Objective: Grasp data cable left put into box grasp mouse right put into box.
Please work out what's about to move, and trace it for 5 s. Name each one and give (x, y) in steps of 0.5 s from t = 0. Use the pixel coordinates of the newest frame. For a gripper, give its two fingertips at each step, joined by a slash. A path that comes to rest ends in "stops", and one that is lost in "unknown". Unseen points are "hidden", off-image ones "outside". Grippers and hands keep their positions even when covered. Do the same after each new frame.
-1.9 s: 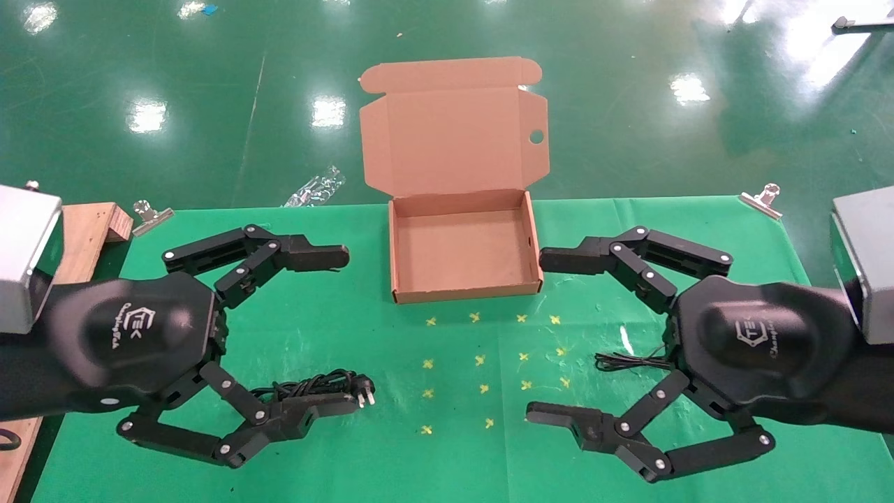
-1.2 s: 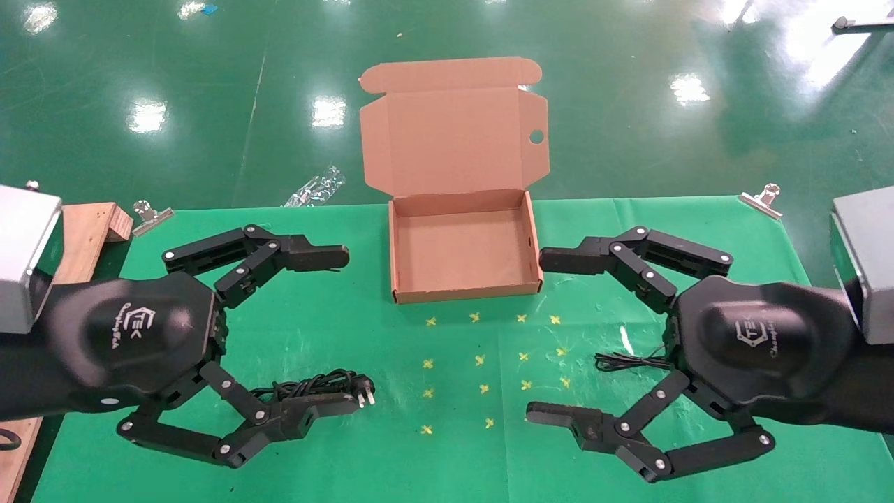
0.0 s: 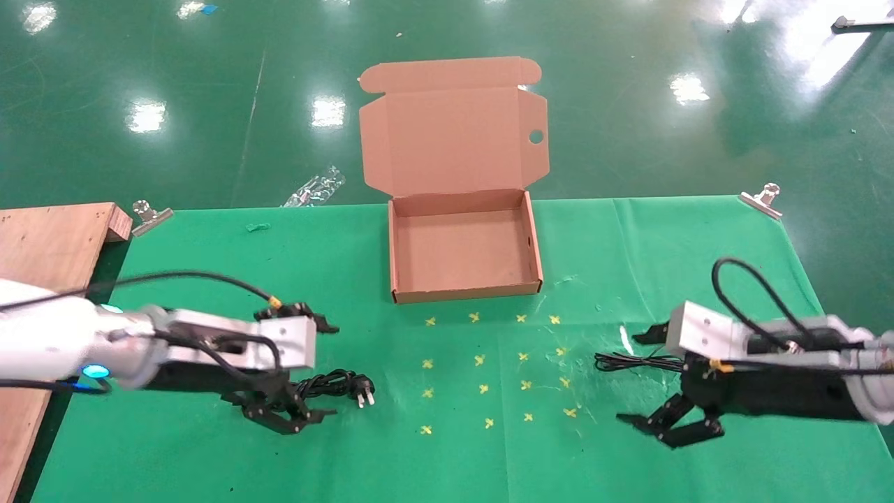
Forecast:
black bundled power cable: (300, 391) (300, 391) (298, 388) (295, 372) stops
robot's left gripper: (324, 424)/(331, 358) (311, 458)/(320, 394) (306, 462)/(314, 400) (307, 429)/(306, 371) (313, 416)/(310, 359) (301, 401)/(302, 347) (297, 396)/(296, 343) (297, 396)/(296, 343) (297, 396)/(296, 343) (298, 396)/(297, 344) (300, 390)/(299, 350)
robot's right gripper: (618, 408)/(630, 346) (611, 424)/(625, 364) (612, 423)/(626, 362) (609, 426)/(624, 366) (606, 429)/(620, 368) (599, 435)/(611, 373) (613, 441)/(625, 380) (645, 414)/(655, 359) (647, 389)/(655, 339) (646, 385)/(656, 337) (645, 382)/(653, 343)

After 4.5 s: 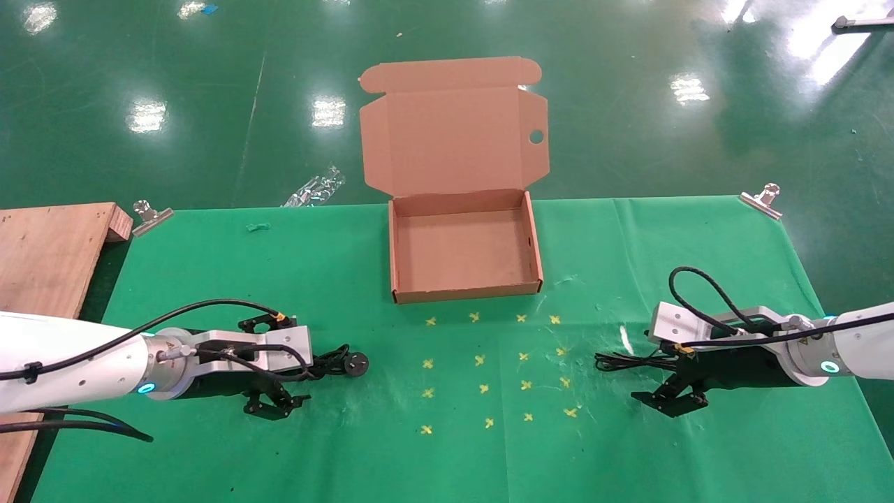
black bundled power cable: (295, 369) (296, 367) (298, 365) (299, 363) (299, 363) (299, 363) (309, 292) (490, 261) (480, 258) (472, 255) (471, 253)
black wired mouse: (717, 354) (717, 354) (717, 354) (717, 353) (719, 352) (719, 351) (722, 351) (694, 298) (687, 280) (650, 259) (492, 227)
robot's left gripper: (298, 396)/(297, 344) (300, 390)/(299, 350) (302, 379)/(302, 360) (302, 376)/(302, 362) (302, 377)/(302, 363) (304, 370)/(304, 356) (335, 314)/(333, 300) (457, 270)/(456, 256) (471, 247)/(471, 235) (426, 214)/(422, 196) (269, 163)/(247, 128)
robot's right gripper: (646, 385)/(656, 337) (645, 382)/(653, 343) (644, 372)/(647, 353) (644, 364)/(645, 358) (642, 346)/(642, 341) (644, 344)/(645, 339) (648, 329)/(649, 324) (666, 262)/(668, 257) (682, 249)/(684, 244) (660, 192)/(663, 187) (507, 151)/(508, 144)

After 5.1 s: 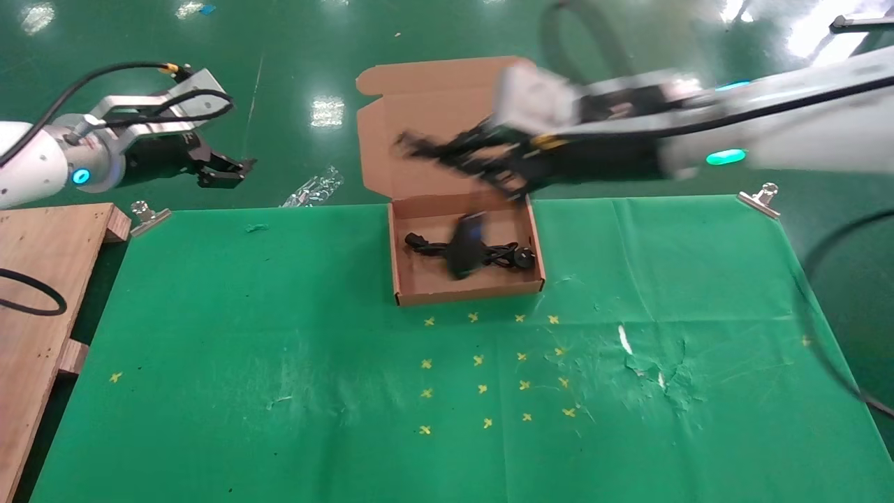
black wired mouse: (461, 221) (460, 237) (459, 253) (458, 265) stops
robot's left gripper: (260, 164)/(236, 125) (260, 169)/(229, 121) (259, 169)/(227, 120) (260, 170)/(228, 120) (260, 170)/(228, 121) (261, 171)/(229, 122) (286, 219)/(255, 174) (329, 275)/(302, 230) (362, 315)/(340, 258) (360, 363)/(350, 272) (330, 409)/(330, 282)
robot's right gripper: (476, 162)/(478, 156) (446, 215)/(447, 210) (453, 223)/(455, 217) (451, 228)/(458, 209) (457, 233)/(474, 192) (478, 238)/(503, 184) (508, 262)/(532, 194) (544, 338)/(558, 241) (559, 386)/(566, 270) stops

